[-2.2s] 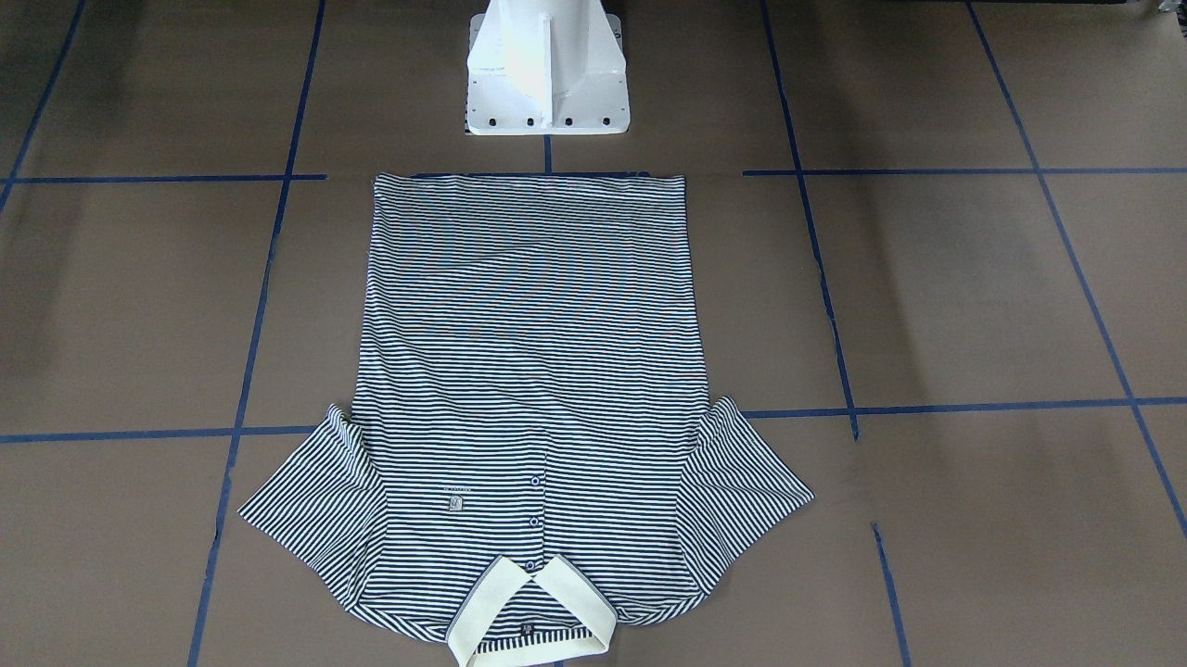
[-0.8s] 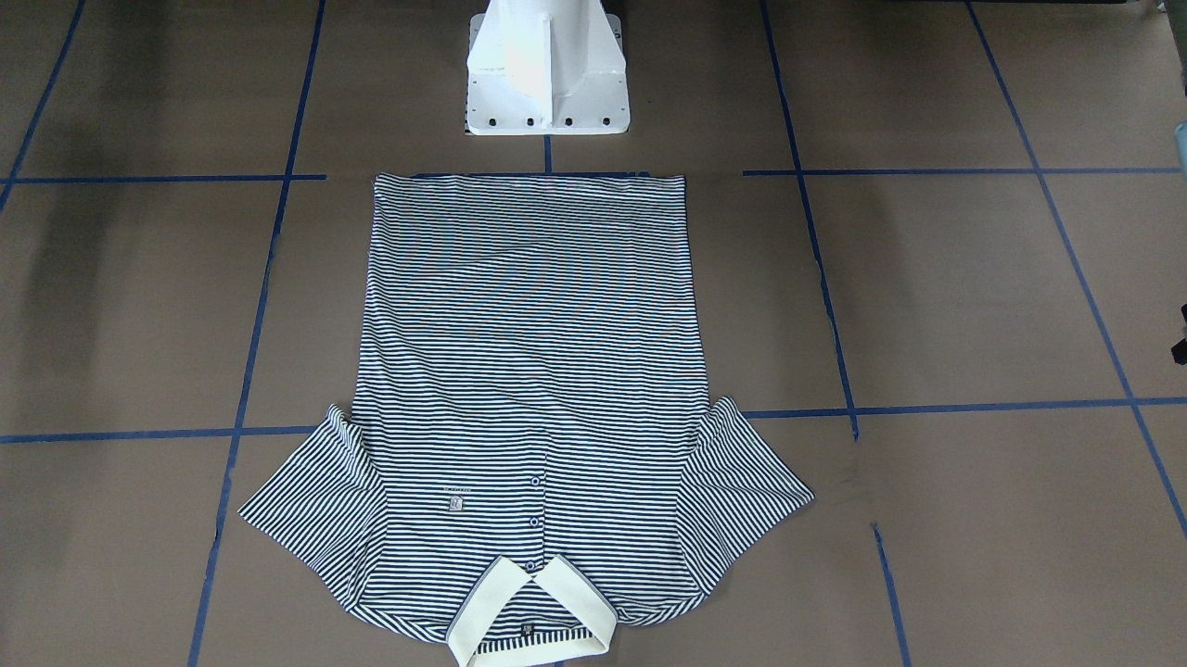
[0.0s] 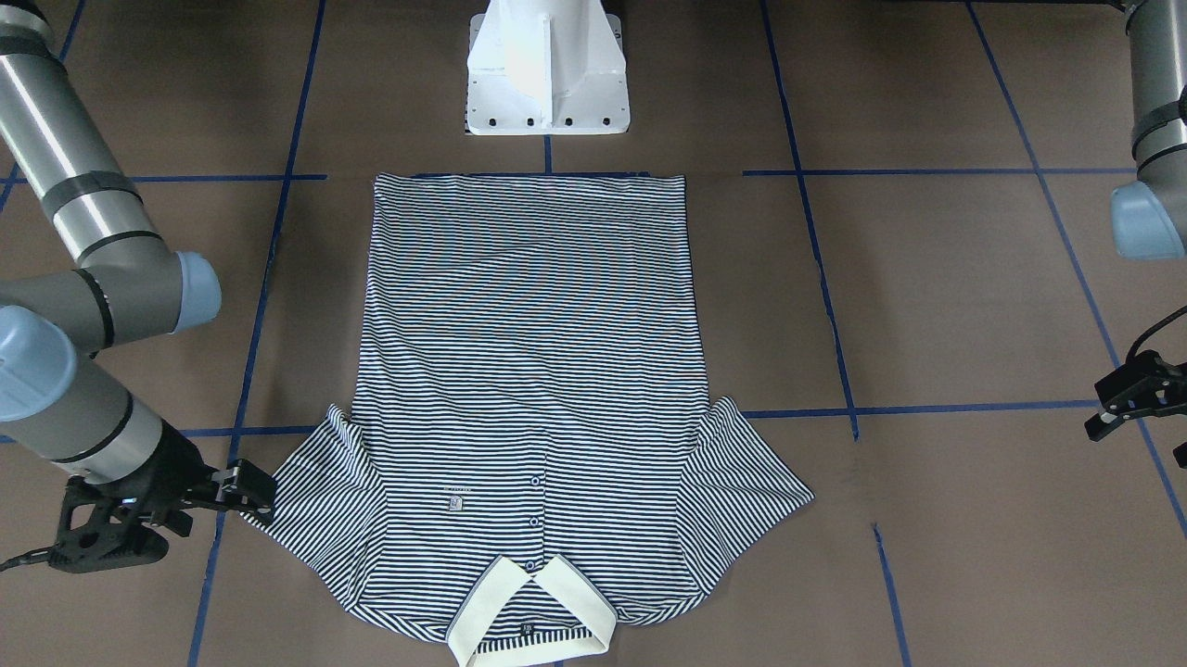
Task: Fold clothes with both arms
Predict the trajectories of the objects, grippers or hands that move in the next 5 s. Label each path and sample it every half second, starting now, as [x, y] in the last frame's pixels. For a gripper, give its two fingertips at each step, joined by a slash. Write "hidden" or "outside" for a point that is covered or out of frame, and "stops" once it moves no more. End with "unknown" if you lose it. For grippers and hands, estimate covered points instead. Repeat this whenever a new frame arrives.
robot's left gripper: [1175, 463]/[1092, 436] [1177, 461]/[1094, 435] [1179, 460]/[1096, 434] [1180, 460]/[1097, 434] [1181, 460]/[1098, 434] [1185, 461]/[1104, 435] outside/[1109, 436] outside/[1113, 436] outside/[1111, 440] [1088, 479]/[1013, 469] [896, 469]/[832, 473]
robot's right gripper: [285, 516]/[210, 526] [294, 498]/[222, 502] [291, 495]/[221, 498] [276, 500]/[242, 502] [255, 508]/[255, 508] [301, 494]/[301, 494] [408, 471]/[407, 471] [471, 519]/[465, 521] [498, 510]/[438, 526] [455, 453]/[371, 459] [361, 426]/[275, 429]

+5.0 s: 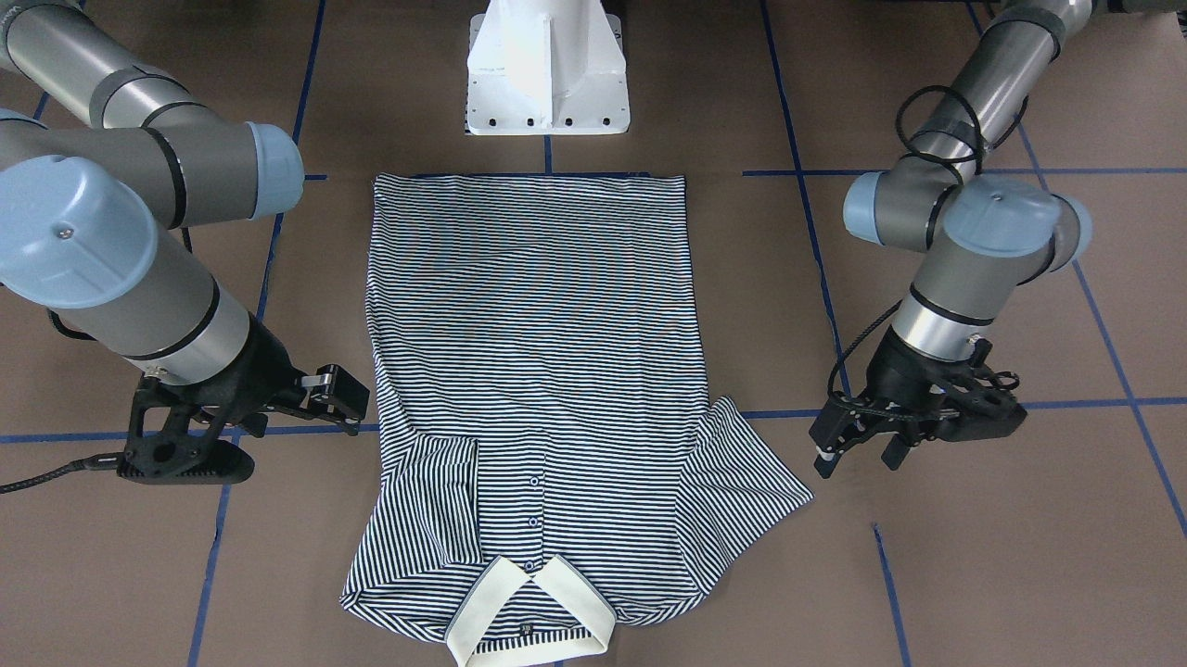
robot's left gripper: [889, 468]/[825, 473] [834, 468]/[774, 487] [832, 475]/[772, 496] [828, 479]/[769, 500] [824, 486]/[770, 505] [801, 499]/[782, 506] [770, 499]/[768, 500] [692, 498]/[690, 498] [616, 521]/[613, 522] [623, 503]/[569, 521] [683, 426]/[615, 431]
robot's right gripper: [357, 426]/[271, 429] [337, 422]/[250, 426] [338, 422]/[252, 426] [341, 422]/[254, 426] [342, 422]/[255, 425] [342, 422]/[256, 425] [340, 423]/[254, 425] [336, 422]/[250, 425] [334, 419]/[248, 423] [330, 417]/[244, 421] [317, 336]/[238, 343]

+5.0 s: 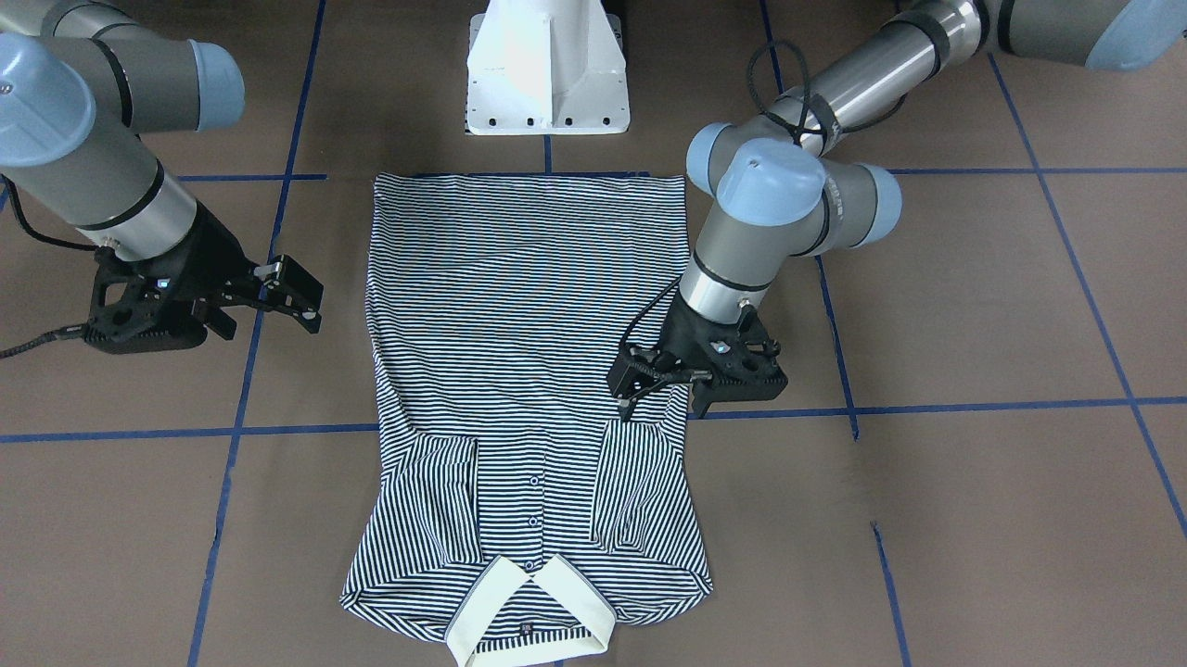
robot's left gripper: [689, 419]/[620, 422] [755, 319]/[683, 308] [759, 269]/[688, 251] [756, 266]/[684, 247] [751, 262]/[680, 242] [751, 260]/[679, 239] [750, 260]/[678, 239] [748, 260]/[677, 240] [718, 241]/[652, 227] stops
robot's right gripper: [318, 329]/[240, 335] [391, 224]/[325, 225] [428, 186]/[371, 186] [421, 197]/[365, 193] [415, 196]/[360, 190] [413, 193]/[363, 187] [394, 194]/[388, 193] [403, 177]/[403, 177] [411, 175]/[393, 174] [416, 186]/[364, 179] [412, 195]/[357, 186]

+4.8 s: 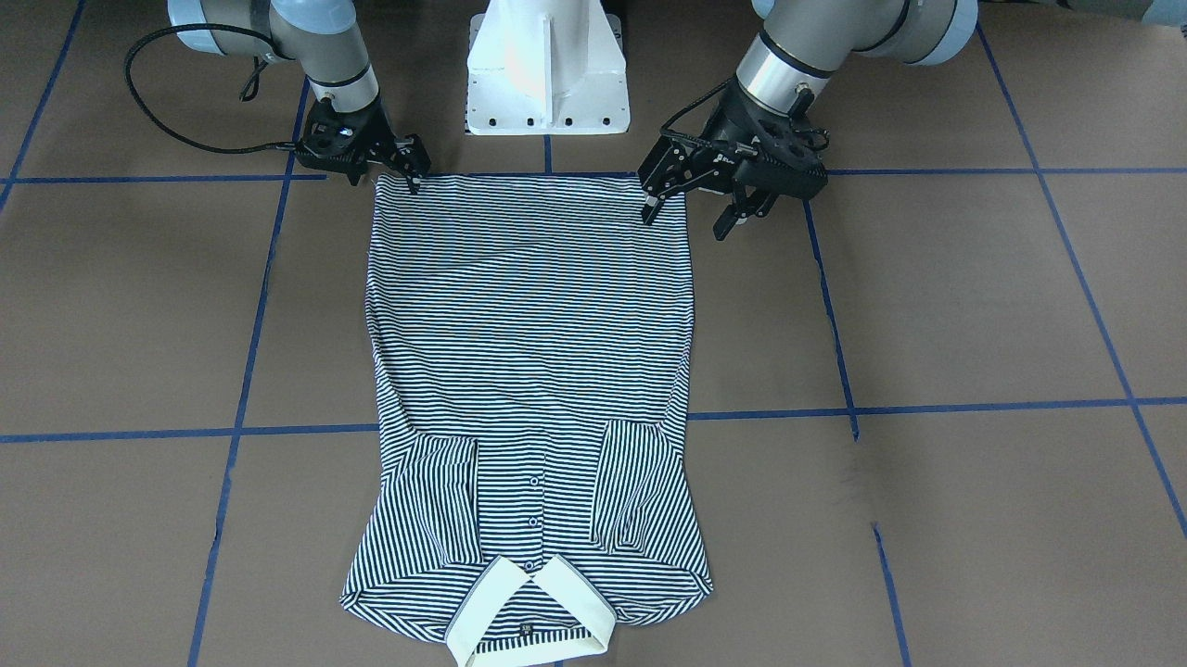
robot's left gripper: [713, 237]/[647, 222] [713, 237]/[647, 222] [711, 237]/[644, 221] [712, 239]/[644, 222] [694, 207]/[635, 206] [688, 174]/[637, 190] [690, 174]/[642, 193] [695, 181]/[648, 200] [694, 183]/[649, 202] [679, 193]/[663, 200] [672, 194]/[667, 196]
robot's right gripper: [414, 192]/[359, 184] [412, 193]/[359, 184] [401, 191]/[381, 187] [395, 181]/[395, 181] [399, 173]/[399, 173] stops

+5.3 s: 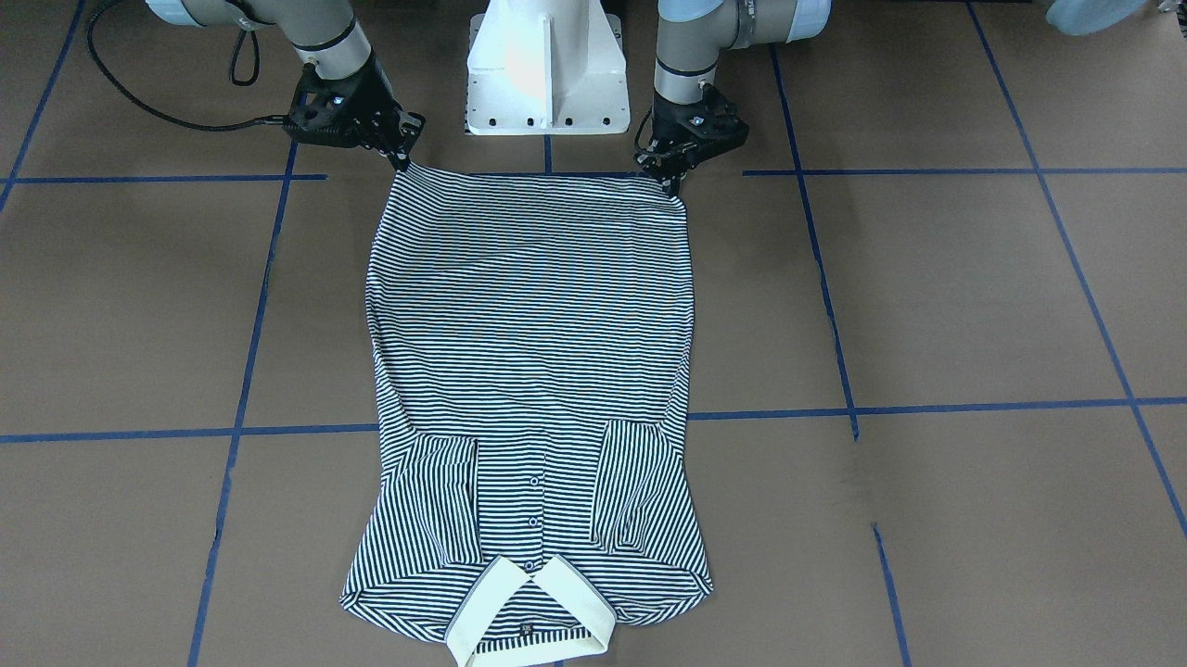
striped polo shirt: [530, 415] [533, 382] [535, 349] [538, 316] [538, 306] [538, 309] [541, 342] [543, 376] [545, 384] stops
robot's left gripper: [670, 195]/[669, 196] [670, 186]/[669, 187] [670, 164]/[668, 164] [691, 86]/[689, 86] [659, 43]/[658, 43] [677, 119]/[676, 119] [715, 213]/[713, 213] [733, 308]/[731, 308] [752, 385]/[751, 385] [742, 415]/[741, 415] [743, 420]/[742, 421]
robot's right gripper: [405, 168]/[404, 168] [402, 158]/[401, 158] [396, 134]/[395, 134] [387, 68]/[386, 68] [395, 56]/[395, 56] [387, 150]/[386, 150] [366, 253]/[365, 253] [365, 363]/[364, 363] [355, 432]/[354, 432] [364, 466]/[363, 466] [364, 483]/[363, 483]

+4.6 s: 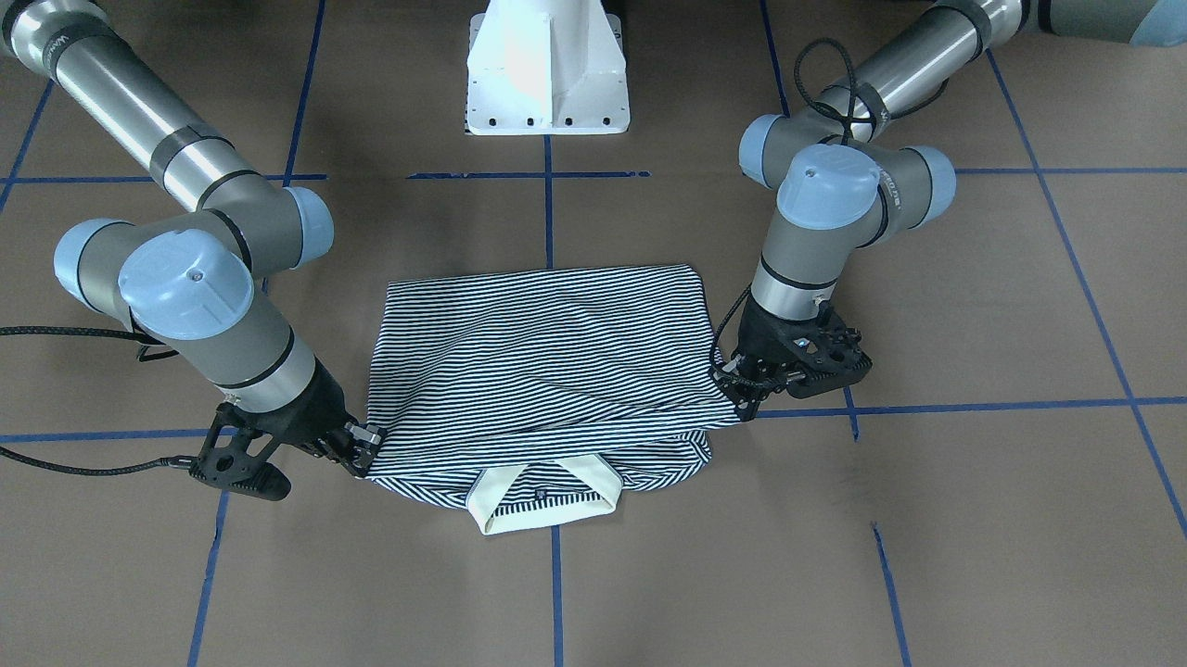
striped polo shirt: [542, 387] [542, 387] [542, 387] [542, 387] [542, 387] [542, 387] [542, 387] [541, 387] [540, 387] [518, 360] [494, 329]
robot's left gripper: [743, 418]/[742, 418] [741, 421]/[739, 421] [736, 421]/[734, 422] [760, 416]/[716, 425] [769, 402]/[705, 413] [761, 386]/[696, 396] [762, 382]/[697, 391] stops
robot's right gripper: [366, 473]/[365, 472] [364, 483]/[363, 483] [367, 483]/[362, 482] [384, 472]/[337, 466] [387, 405]/[324, 402] [402, 315]/[345, 312] [427, 295]/[369, 291] [418, 301]/[384, 298] [407, 306]/[387, 304] [413, 295]/[412, 294] [381, 244]/[380, 244]

